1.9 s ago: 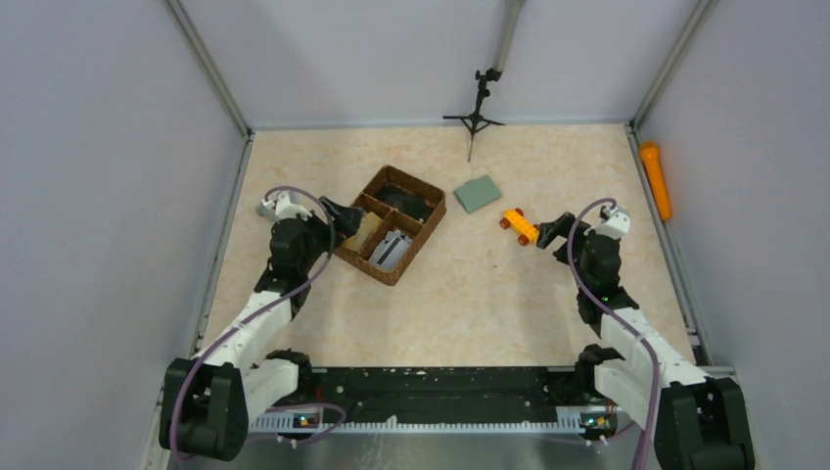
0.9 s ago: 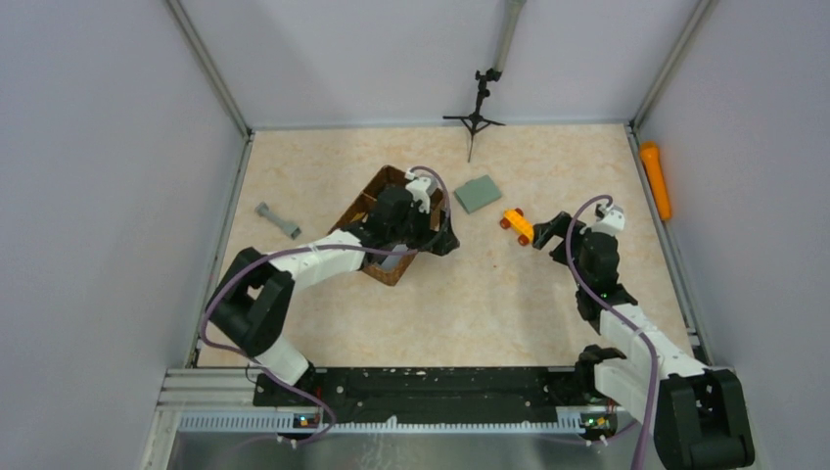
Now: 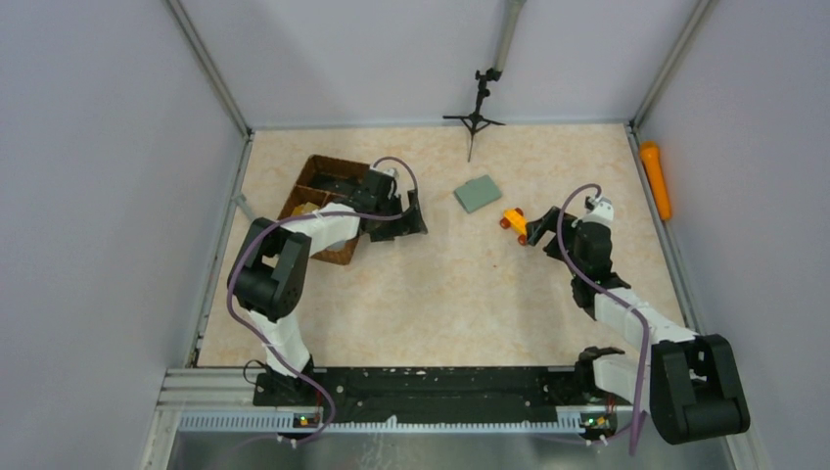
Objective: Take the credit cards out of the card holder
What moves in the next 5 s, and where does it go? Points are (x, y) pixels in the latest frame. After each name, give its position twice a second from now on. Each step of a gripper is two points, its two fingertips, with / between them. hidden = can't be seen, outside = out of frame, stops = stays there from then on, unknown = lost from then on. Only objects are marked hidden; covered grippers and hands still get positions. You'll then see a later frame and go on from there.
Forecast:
green card holder: (477, 193) (477, 193) (477, 193) (477, 194) (469, 234) (476, 257) (475, 250) (465, 249) stops
robot's left gripper: (397, 237)/(427, 231) (420, 237)/(447, 236) (424, 240)/(451, 240) (421, 240)/(448, 240) (417, 238)/(442, 238) (435, 252)/(457, 252) (445, 253)/(466, 255) (437, 239)/(458, 247) (455, 249)/(468, 257) stops
robot's right gripper: (528, 224)/(556, 235) (512, 207)/(537, 215) (494, 174)/(517, 181) (476, 174)/(493, 176) (471, 210)/(471, 210) (475, 236)/(475, 236) (475, 225)/(475, 225) (461, 228)/(461, 228) (460, 229)/(460, 229) (468, 222)/(468, 222) (472, 221)/(472, 221)

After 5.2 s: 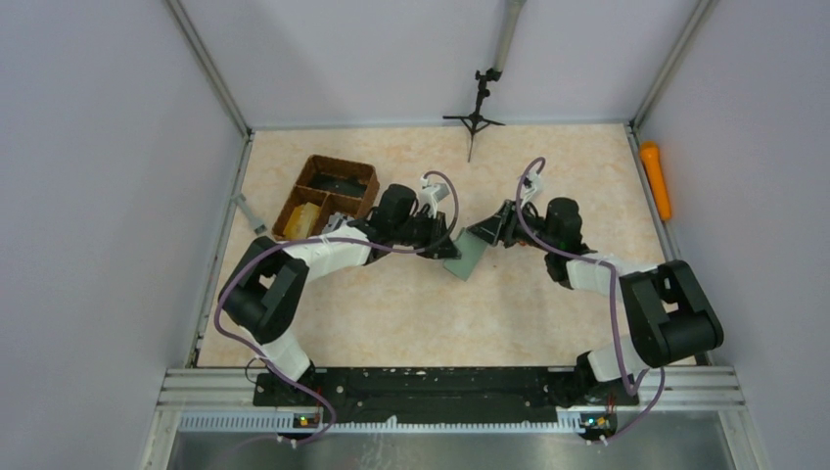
green card holder: (464, 254) (446, 245) (447, 245) (451, 247) (456, 249) stops
robot's left gripper: (458, 254)/(460, 254) (439, 247)/(441, 248) (438, 245)/(458, 254) (456, 259)/(474, 269) (422, 251)/(431, 250) (435, 253)/(435, 253) (445, 256)/(445, 256) (450, 251)/(450, 251) (439, 250)/(439, 250) (441, 258)/(441, 258) (445, 261)/(445, 261)
robot's right gripper: (469, 228)/(476, 227) (463, 227)/(480, 228) (461, 238)/(469, 240) (467, 240)/(471, 241) (472, 242)/(476, 243) (472, 242)/(473, 242) (471, 241)/(472, 241) (455, 244)/(456, 244) (485, 225)/(485, 225) (476, 238)/(476, 238) (470, 241)/(470, 241)

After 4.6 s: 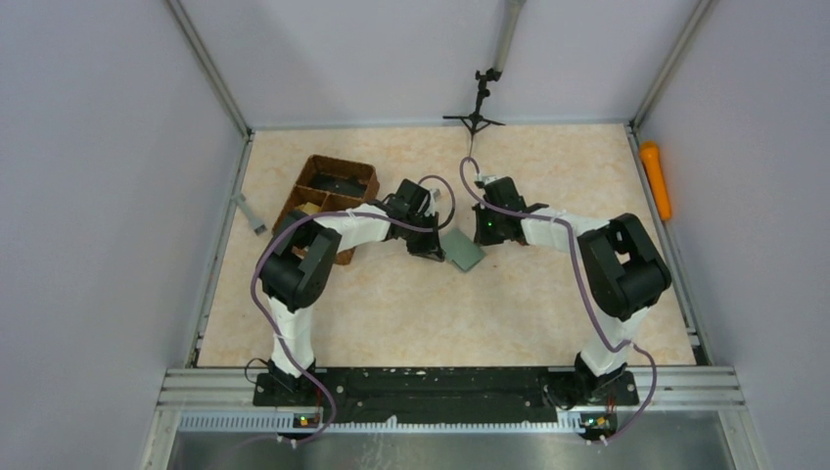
green card holder: (463, 249) (459, 251) (456, 252) (447, 258) (438, 264) (441, 262) (444, 259) (447, 257) (449, 253) stops
robot's left gripper: (444, 259)/(444, 259) (445, 262)/(445, 262) (448, 247)/(448, 247) (449, 246)/(449, 246) (428, 245)/(428, 245) (425, 250)/(425, 250) (429, 251)/(429, 251) stops
robot's right gripper: (475, 241)/(475, 241) (467, 242)/(467, 242) (457, 250)/(457, 250) (459, 250)/(459, 249) (451, 244)/(472, 238) (436, 258)/(459, 247) (440, 259)/(456, 251) (458, 245)/(460, 244) (446, 251)/(473, 239) (452, 246)/(458, 244) (464, 239)/(472, 237)

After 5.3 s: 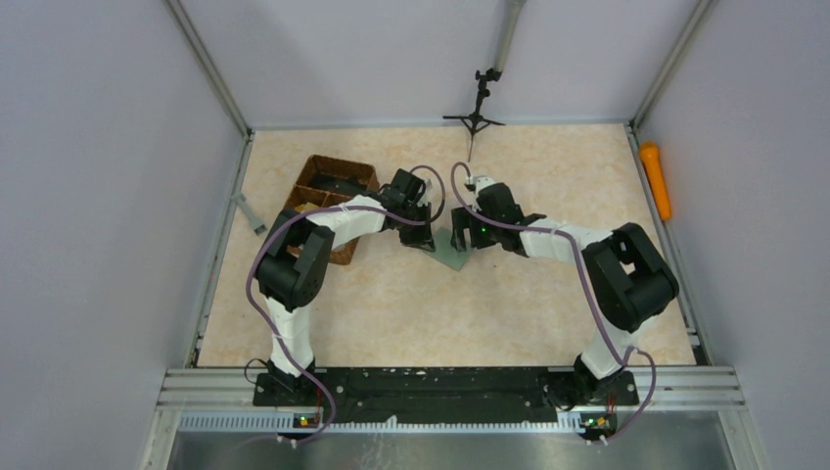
robot's right gripper: (452, 243)/(476, 237) (447, 249)/(461, 245) (439, 267)/(458, 256) (443, 259)/(467, 247) (445, 250)/(464, 241) (446, 245)/(456, 240) (449, 242)/(457, 239) (455, 239)/(461, 240) (463, 238)/(468, 240) (470, 233)/(480, 236) (469, 227)/(483, 228)

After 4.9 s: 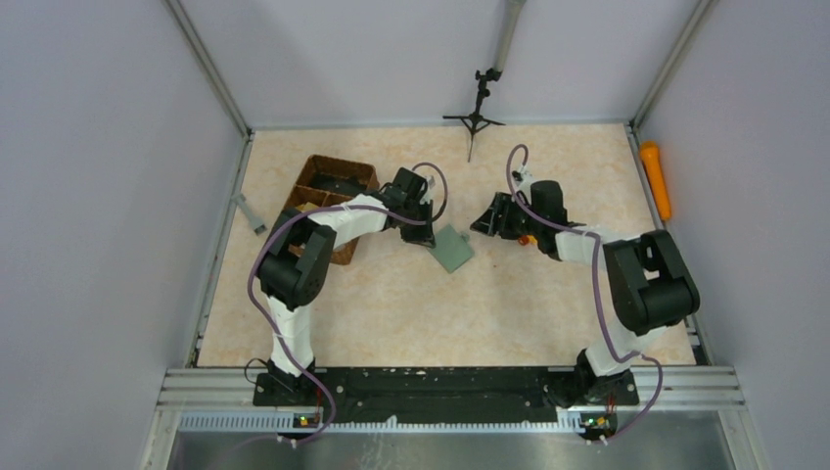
green card holder: (451, 249) (451, 249) (451, 249) (452, 248) (459, 244) (467, 241) (471, 240) (473, 240) (476, 240) (465, 236) (456, 236)
robot's left gripper: (434, 245)/(435, 245) (435, 245)/(435, 245) (435, 245)/(436, 245) (435, 245)/(436, 245) (427, 252)/(448, 251) (431, 254)/(455, 253) (431, 253)/(450, 252) (448, 255)/(456, 254) (457, 258)/(457, 258) (445, 248)/(445, 248) (441, 253)/(441, 253)
robot's right gripper: (471, 226)/(483, 228) (457, 236)/(470, 235) (465, 229)/(474, 229) (469, 228)/(469, 228) (473, 215)/(473, 215) (477, 220)/(477, 220) (509, 226)/(509, 226) (516, 228)/(516, 228) (516, 228)/(516, 228) (485, 220)/(511, 224) (456, 234)/(479, 236)

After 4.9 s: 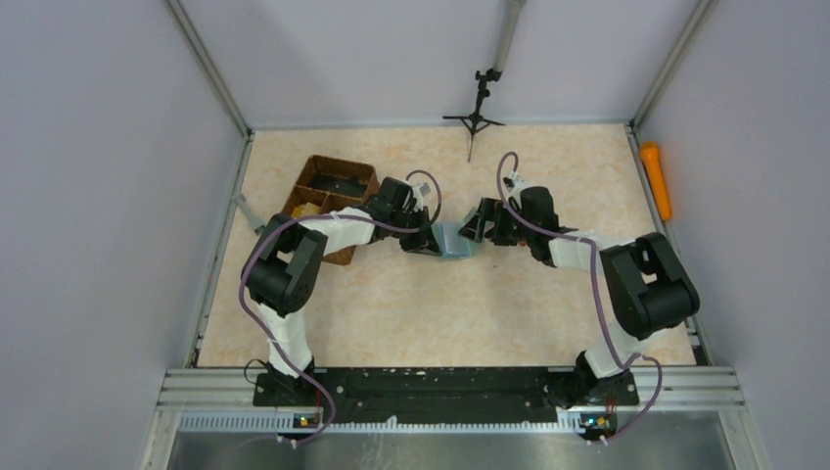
robot's right gripper: (459, 232)/(482, 235) (447, 242)/(472, 240) (443, 245)/(465, 243) (442, 243)/(461, 241) (440, 243)/(459, 239) (447, 240)/(462, 237) (474, 235)/(497, 233) (482, 227)/(503, 227) (444, 235)/(464, 231) (445, 244)/(461, 241) (456, 239)/(477, 233)

